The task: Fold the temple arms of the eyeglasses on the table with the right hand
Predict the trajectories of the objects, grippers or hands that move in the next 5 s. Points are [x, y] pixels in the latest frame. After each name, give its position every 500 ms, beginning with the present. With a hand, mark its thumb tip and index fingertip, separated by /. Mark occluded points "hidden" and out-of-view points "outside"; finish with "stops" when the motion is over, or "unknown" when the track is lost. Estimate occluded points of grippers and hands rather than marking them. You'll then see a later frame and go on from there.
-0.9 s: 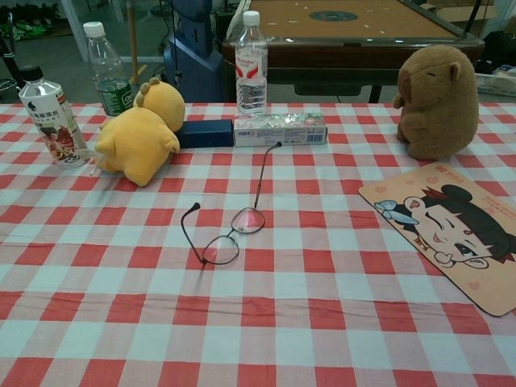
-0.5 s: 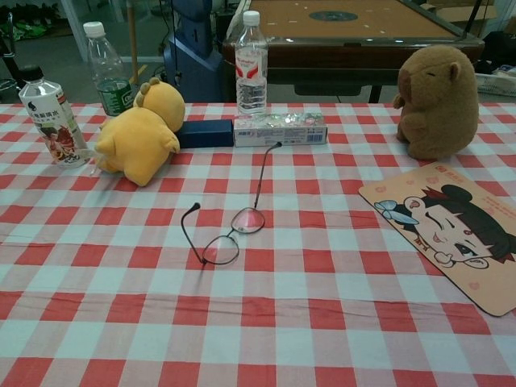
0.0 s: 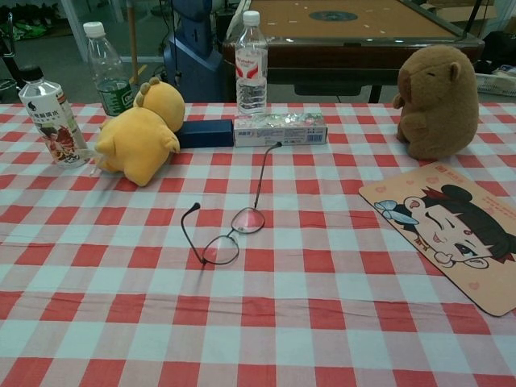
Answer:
thin dark-framed eyeglasses: [229, 221] [229, 221] [229, 221] [225, 219] [214, 224] [224, 234] [227, 235] [227, 235] [227, 235] [231, 230] [239, 232]
right five-fingered robot hand: outside [479, 154]/[423, 115] [356, 156]/[310, 132] [289, 183]/[251, 158] [258, 217]/[219, 193] [255, 232]/[217, 209] [293, 220]/[242, 194] [340, 240]/[269, 212] [239, 276]/[173, 247] [241, 240]/[193, 212] [266, 235]/[227, 210]

